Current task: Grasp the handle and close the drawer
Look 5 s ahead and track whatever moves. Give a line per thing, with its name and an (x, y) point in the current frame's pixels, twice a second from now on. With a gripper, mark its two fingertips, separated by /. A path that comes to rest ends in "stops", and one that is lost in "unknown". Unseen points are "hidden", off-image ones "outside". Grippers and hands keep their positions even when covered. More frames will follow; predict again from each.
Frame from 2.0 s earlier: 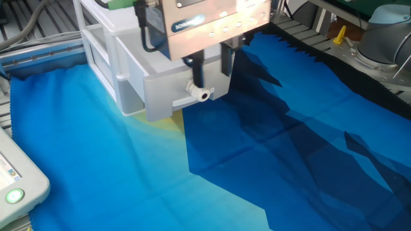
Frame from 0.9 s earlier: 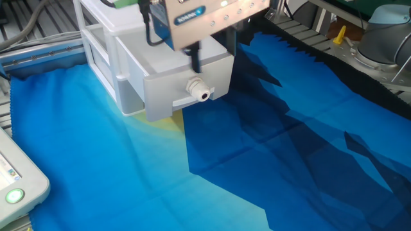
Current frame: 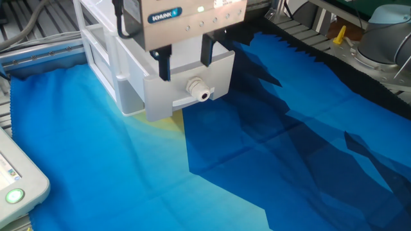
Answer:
black two-finger gripper: (166, 80)/(205, 65) (179, 87)/(205, 77) (183, 93)/(214, 79) (187, 96)/(221, 81) (190, 93)/(217, 80) (191, 91)/(214, 80) (191, 92)/(216, 80) (193, 95)/(221, 81) (194, 98)/(225, 82) (196, 98)/(226, 84) (199, 97)/(222, 86)

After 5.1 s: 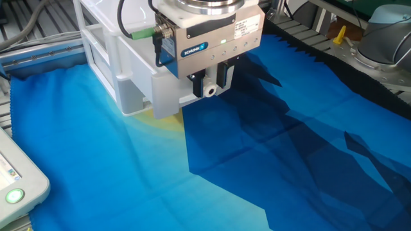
translucent drawer with white knob: (170, 64) (169, 62) (165, 59) (160, 54) (156, 50) (150, 42) (147, 36) (144, 28) stops
white plastic drawer cabinet: (131, 51) (131, 51) (131, 51) (132, 51) (133, 51) (136, 50) (138, 49) stops
black two-finger gripper: (199, 97)/(221, 87) (196, 93)/(213, 85) (192, 89)/(209, 81) (186, 81)/(202, 75) (182, 75)/(198, 69) (179, 64)/(194, 58) (177, 57)/(191, 51) (175, 47)/(188, 42) (173, 44)/(186, 39) stops

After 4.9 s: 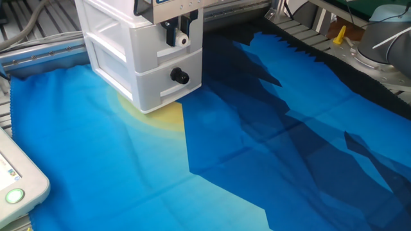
translucent drawer with white knob: (142, 28) (138, 28) (134, 29) (131, 30) (128, 30) (126, 30) (126, 31) (127, 32) (127, 31) (126, 28) (125, 28)
white plastic drawer cabinet: (141, 48) (138, 49) (134, 50) (131, 50) (129, 50) (127, 50) (126, 52) (127, 53) (127, 52) stops
black two-finger gripper: (171, 46)/(185, 40) (167, 46)/(181, 41) (163, 46)/(177, 42) (160, 47)/(173, 42) (155, 47)/(169, 42) (152, 47)/(167, 42) (153, 50)/(168, 44) (155, 51)/(169, 45) (155, 49)/(169, 43) (154, 44)/(168, 39) (152, 43)/(167, 38)

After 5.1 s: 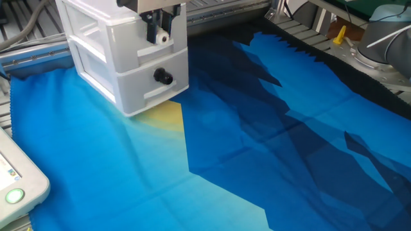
black two-finger gripper: (152, 43)/(166, 38) (143, 47)/(168, 39) (141, 54)/(170, 43) (138, 64)/(170, 54) (137, 73)/(166, 70) (139, 73)/(148, 73) (130, 72)/(140, 73) (136, 67)/(146, 68) (151, 60)/(161, 60) (162, 59)/(172, 58) (153, 48)/(161, 47)

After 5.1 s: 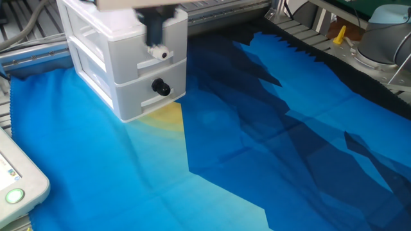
black two-finger gripper: (150, 46)/(158, 45) (99, 17)/(107, 17) (94, 16)/(102, 16) (87, 14)/(96, 15) (89, 18)/(98, 19) (99, 24)/(108, 25) (115, 30)/(124, 30) (134, 37)/(142, 37) (140, 41)/(149, 40) (136, 38)/(144, 38) (131, 35)/(139, 35)

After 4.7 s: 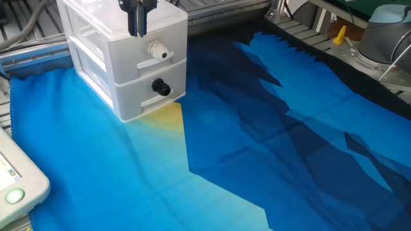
black two-finger gripper: (134, 36)/(142, 36) (129, 34)/(137, 34) (126, 34)/(134, 34) (126, 34)/(134, 34) (126, 35)/(135, 35) (129, 36)/(138, 36) (136, 39)/(145, 39) (150, 47)/(159, 47) (160, 51)/(168, 51) (165, 55)/(174, 55) (164, 57)/(174, 56)

